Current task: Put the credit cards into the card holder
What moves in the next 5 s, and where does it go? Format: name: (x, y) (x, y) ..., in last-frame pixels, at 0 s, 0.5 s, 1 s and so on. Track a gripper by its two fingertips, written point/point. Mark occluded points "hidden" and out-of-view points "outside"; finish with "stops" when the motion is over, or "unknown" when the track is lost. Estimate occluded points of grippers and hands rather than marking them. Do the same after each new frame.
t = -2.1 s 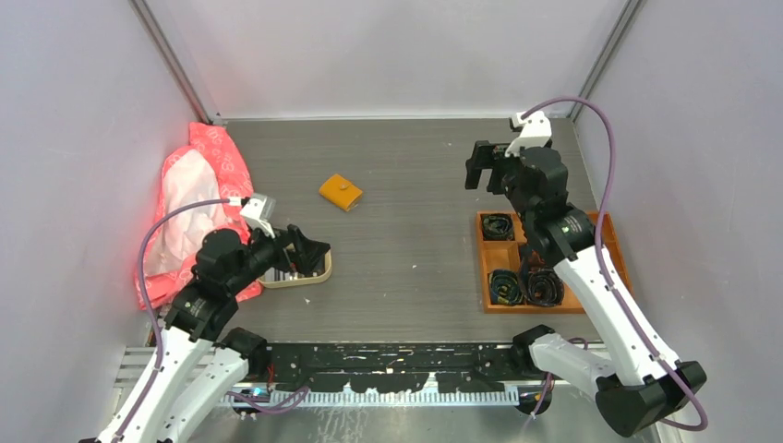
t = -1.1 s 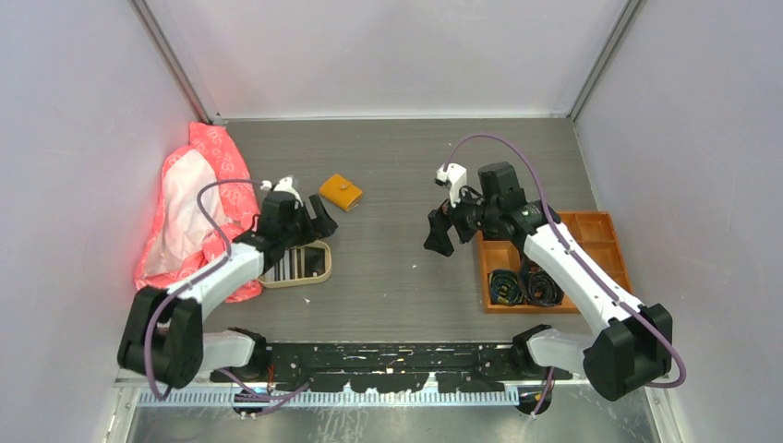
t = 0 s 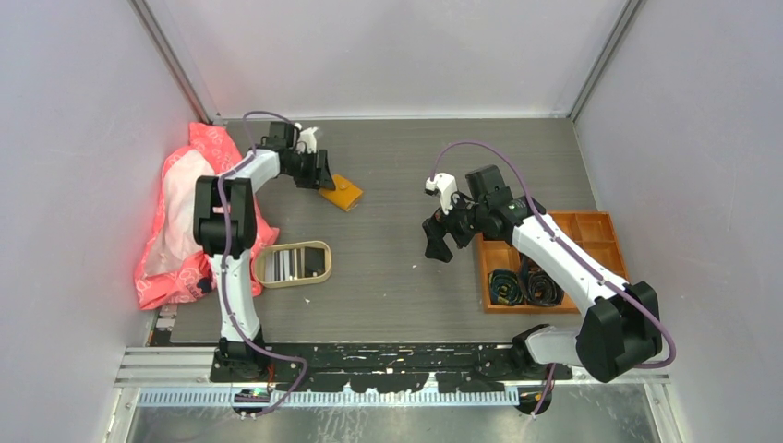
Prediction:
orange card holder: (341, 192) (365, 205) (406, 260) (419, 278) (421, 278) (421, 278) (422, 275) (424, 267) (424, 269) stops
robot's left gripper: (324, 188)/(337, 188) (350, 198)/(350, 198) (393, 259)/(394, 260) (405, 269)/(405, 269) (405, 269)/(405, 269) (404, 269)/(405, 269) (399, 268)/(404, 269) (374, 256)/(391, 263) (390, 284)/(403, 290) (383, 275)/(403, 282) (408, 267)/(420, 273)
robot's right gripper: (426, 254)/(444, 231) (426, 255)/(443, 231) (433, 289)/(433, 257) (421, 280)/(417, 259) (423, 274)/(421, 266) (423, 265)/(423, 265) (430, 250)/(430, 250) (419, 237)/(419, 237) (423, 241)/(423, 241) stops

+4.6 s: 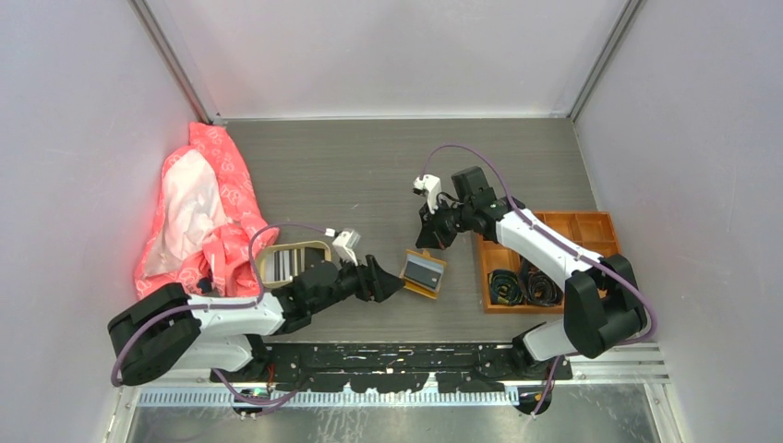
orange card holder: (423, 273) (424, 276) (423, 279) (420, 280) (418, 278) (422, 277) (420, 279) (417, 281) (415, 282) stops
robot's left gripper: (388, 276)/(404, 280) (419, 271)/(427, 276) (407, 295)/(414, 298) (400, 283)/(408, 286) (386, 263)/(395, 265) (393, 255)/(401, 258) (409, 273)/(416, 276) (392, 290)/(399, 292) (391, 290)/(398, 292) (383, 286)/(393, 288) (370, 277)/(381, 280)
robot's right gripper: (418, 244)/(418, 244) (418, 244)/(418, 244) (421, 246)/(421, 245) (429, 252)/(431, 246) (433, 252)/(438, 238) (445, 270)/(445, 266) (442, 273)/(443, 270) (433, 273)/(435, 269) (419, 273)/(422, 271) (403, 276)/(408, 276) (388, 282)/(393, 282)

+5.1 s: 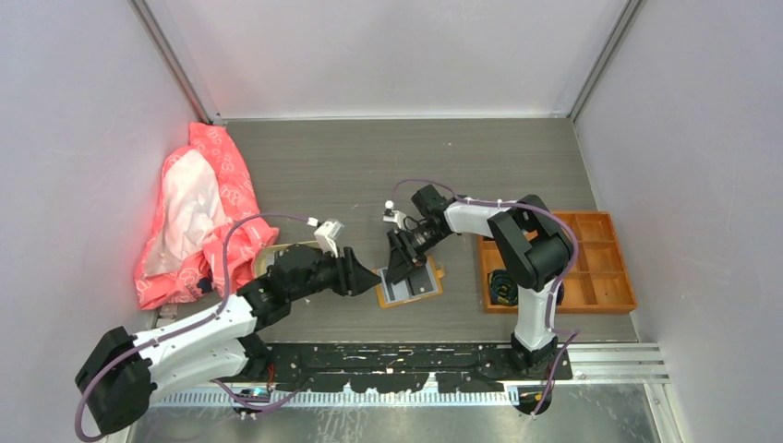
robot's left gripper: (371, 275)/(380, 278) (385, 287)/(392, 288) (376, 289)/(384, 290) (372, 293)/(380, 295) (380, 291)/(388, 292) (380, 290)/(390, 292) (370, 286)/(380, 288) (384, 285)/(393, 287) (390, 284)/(399, 286) (393, 282)/(402, 283) (399, 279)/(408, 279)
robot's right gripper: (387, 281)/(393, 281) (417, 268)/(425, 264) (422, 276)/(432, 273) (416, 274)/(425, 275) (410, 270)/(418, 273) (401, 272)/(408, 275) (410, 271)/(418, 269) (426, 278)/(435, 272) stops

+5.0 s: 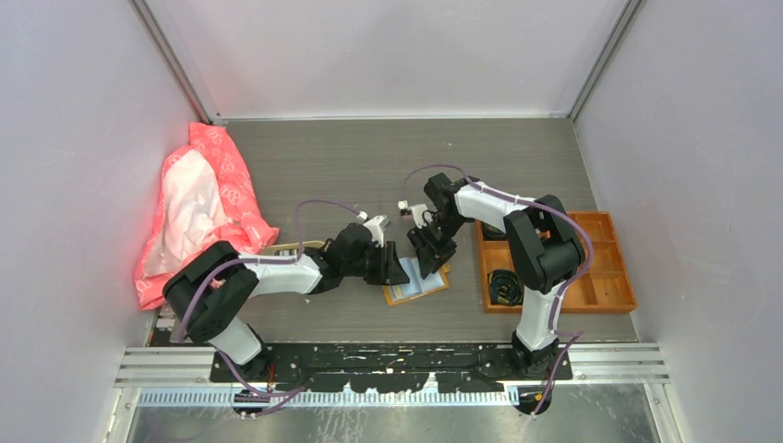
robot's left gripper: (399, 278)/(409, 279) (411, 272)/(420, 273) (427, 268)/(435, 268) (444, 267)/(452, 267) (437, 266)/(446, 270) (380, 261)/(403, 273) (379, 270)/(390, 273) (392, 259)/(405, 261) (397, 250)/(413, 251) (402, 255)/(414, 256) (411, 254)/(421, 255)
robot's right gripper: (423, 277)/(431, 273) (429, 257)/(438, 252) (435, 248)/(445, 244) (439, 242)/(449, 238) (442, 240)/(449, 237) (442, 295)/(441, 292) (443, 304)/(443, 303) (438, 281)/(437, 279) stops

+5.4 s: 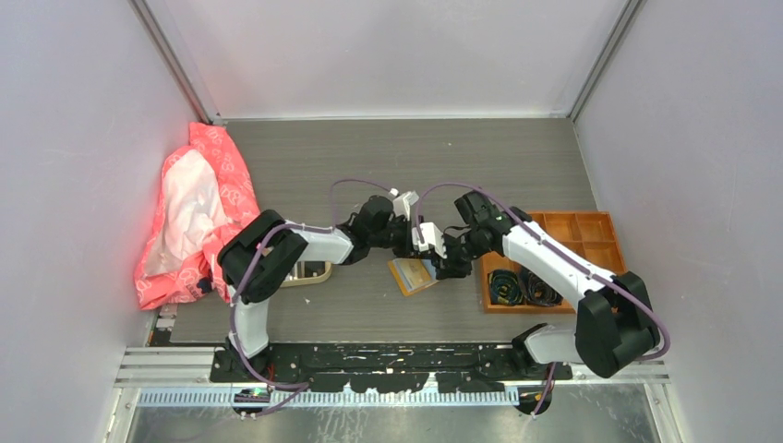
grey card with black stripe: (294, 263) (294, 263) (294, 263) (294, 263) (294, 263) (294, 263) (303, 264) (310, 266) stops
robot's left gripper: (431, 256)/(441, 256) (430, 251)/(440, 251) (354, 219)/(380, 227) (292, 255)/(320, 252) (268, 262)/(296, 252) (273, 269)/(299, 256) (303, 271)/(318, 258) (310, 264)/(324, 250) (314, 263)/(326, 251) (311, 261)/(322, 249) (305, 266)/(315, 258)
robot's right gripper: (436, 278)/(436, 273) (437, 274)/(437, 270) (430, 254)/(440, 224) (402, 255)/(413, 231) (406, 261)/(417, 239) stops

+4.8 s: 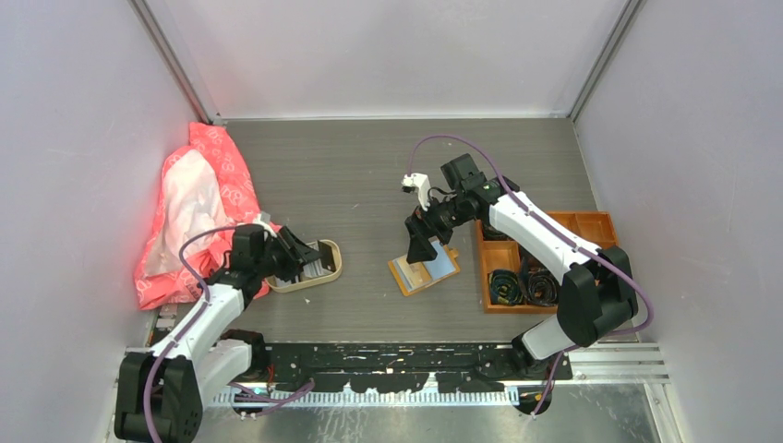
grey card with black stripe: (311, 259) (307, 261) (305, 262) (303, 262) (319, 246) (370, 244) (391, 238) (391, 234) (389, 237) (392, 258) (393, 262)
robot's left gripper: (309, 264)/(320, 254) (303, 268)/(312, 261) (301, 271)/(302, 269) (290, 269)/(291, 268) (310, 252)/(311, 252) (367, 247)/(368, 247) (390, 244)/(390, 244) (388, 238)/(388, 238) (382, 236)/(387, 240) (379, 236)/(383, 241) (384, 249)/(386, 253)
robot's right gripper: (408, 260)/(419, 239) (408, 260)/(419, 239) (408, 260)/(419, 239) (409, 261)/(420, 240) (416, 271)/(420, 243) (406, 272)/(409, 249) (391, 251)/(394, 243) (391, 249)/(391, 245) (393, 254)/(393, 254) (399, 275)/(399, 275) (402, 280)/(402, 280)

